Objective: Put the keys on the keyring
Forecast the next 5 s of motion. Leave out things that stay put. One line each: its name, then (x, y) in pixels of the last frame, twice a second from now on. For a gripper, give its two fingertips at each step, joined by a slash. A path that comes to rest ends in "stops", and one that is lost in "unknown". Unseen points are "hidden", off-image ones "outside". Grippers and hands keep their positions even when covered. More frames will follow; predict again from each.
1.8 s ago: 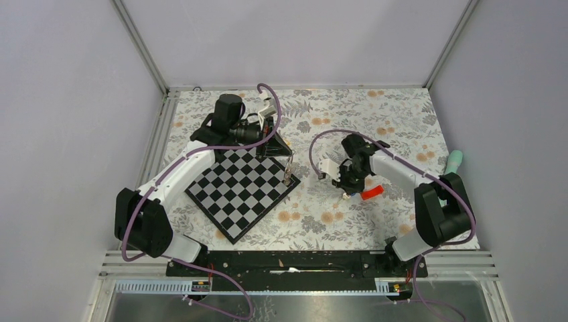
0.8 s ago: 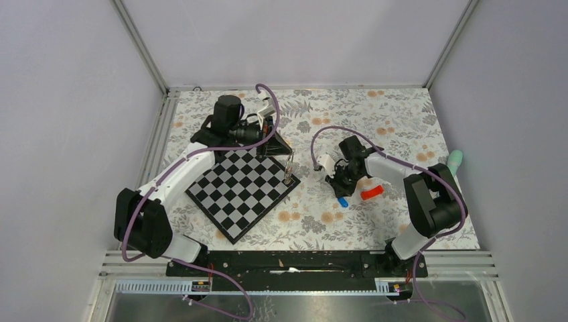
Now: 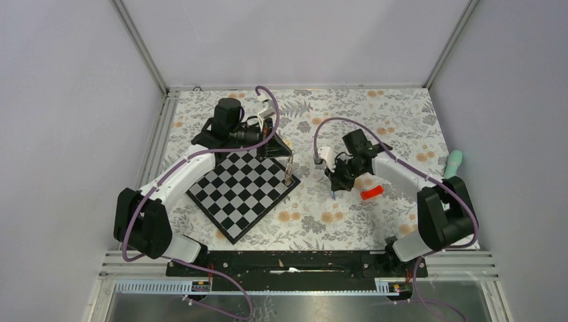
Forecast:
metal keyring with keys: (289, 170) (299, 171) (305, 172) (307, 174) (309, 174) stops
key with blue tag: (334, 193) (322, 173) (318, 164) stops
robot's left gripper: (292, 153)/(292, 153) (302, 152)/(302, 152) (305, 150)/(305, 150) (309, 154)/(309, 154) (311, 152)/(311, 152) stops
robot's right gripper: (333, 189)/(333, 189) (319, 168)/(319, 168) (318, 156)/(318, 156) stops

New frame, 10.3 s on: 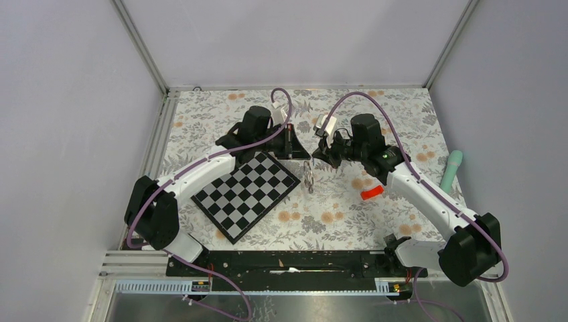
metal keyring with keys: (309, 175) (310, 175) (309, 178) (315, 181) (325, 181) (325, 179) (327, 178) (330, 182) (330, 185) (326, 195) (326, 200)
key with blue tag: (312, 162) (314, 162) (319, 165) (323, 168) (332, 169) (337, 171) (337, 172) (338, 172) (341, 176) (342, 190) (347, 197)
robot's left gripper: (310, 157)/(311, 157) (312, 159)/(312, 159) (314, 160)/(314, 160) (318, 165)/(318, 165) (322, 166)/(323, 167) (318, 163)/(322, 175) (322, 165)/(325, 183) (325, 171)/(328, 183) (325, 185)/(325, 185) (318, 199)/(318, 199) (323, 197)/(323, 197)
robot's right gripper: (312, 154)/(312, 154) (313, 155)/(313, 155) (317, 160)/(317, 160) (322, 164)/(322, 164) (328, 166)/(328, 166) (332, 165)/(332, 165) (332, 166)/(332, 166) (334, 165)/(334, 165) (340, 169)/(340, 169) (343, 187)/(343, 187) (350, 192)/(351, 191)

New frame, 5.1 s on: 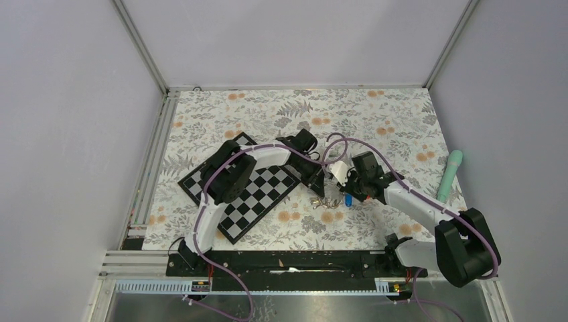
key with blue tag: (348, 199) (345, 200) (340, 199) (335, 200) stops
robot's left gripper: (324, 197)/(324, 197) (322, 194)/(322, 195) (314, 197)/(315, 197) (310, 193)/(315, 196) (303, 180)/(310, 188) (306, 176)/(310, 188) (316, 193)/(317, 206) (319, 197)/(319, 209) (319, 200)/(319, 205) stops
robot's right gripper: (352, 192)/(352, 191) (351, 190)/(353, 187) (346, 197)/(349, 190) (346, 198)/(348, 189) (347, 198)/(350, 189) (351, 186)/(357, 178) (362, 167)/(370, 162) stops

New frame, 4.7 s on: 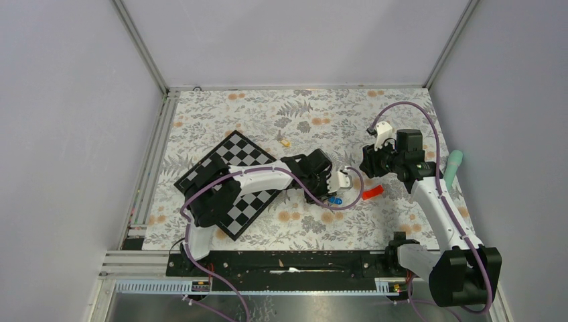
metal keyring with keys: (319, 197) (319, 197) (317, 193) (314, 187) (321, 180) (324, 176) (323, 175) (324, 175) (320, 176) (322, 178) (325, 177)
key with blue tag: (335, 200) (334, 200) (323, 199) (309, 197) (323, 194) (330, 192) (323, 190) (322, 187) (315, 189) (321, 189) (326, 186)
robot's left gripper: (321, 198)/(322, 203) (322, 200)/(322, 201) (321, 194)/(321, 195) (324, 177)/(324, 177) (325, 158)/(325, 158) (327, 157)/(327, 157) (328, 156)/(328, 156) (328, 156)/(328, 157) (328, 157)/(328, 157) stops
robot's right gripper: (360, 167)/(369, 162) (361, 168)/(369, 163) (359, 168)/(367, 164) (347, 165)/(353, 158) (335, 161)/(337, 152) (327, 164)/(329, 155) (325, 164)/(325, 157) (324, 162)/(324, 161) stops

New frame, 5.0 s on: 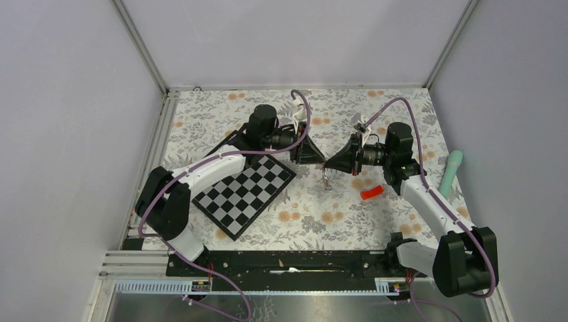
metal keyring with keys: (325, 177) (323, 176) (323, 176) (324, 177) (324, 177) (318, 178) (314, 179) (301, 177) (295, 181) stops
key with blue tag: (327, 186) (322, 186) (320, 187) (324, 187) (324, 187) (314, 188) (310, 190) (300, 185) (294, 190) stops
robot's left gripper: (324, 157)/(325, 160) (328, 157)/(328, 159) (328, 157)/(328, 160) (327, 159)/(327, 161) (327, 160)/(327, 160) (324, 162)/(324, 162) (319, 163)/(319, 163) (304, 164)/(304, 164) (299, 168)/(299, 168) stops
robot's right gripper: (324, 164)/(324, 164) (324, 164)/(324, 164) (324, 164)/(324, 164) (324, 165)/(324, 165) (325, 165)/(325, 165) (327, 167)/(328, 161) (327, 165)/(332, 152) (313, 140)/(325, 127) (283, 135)/(295, 123) (277, 146)/(286, 136) (286, 147)/(289, 143)

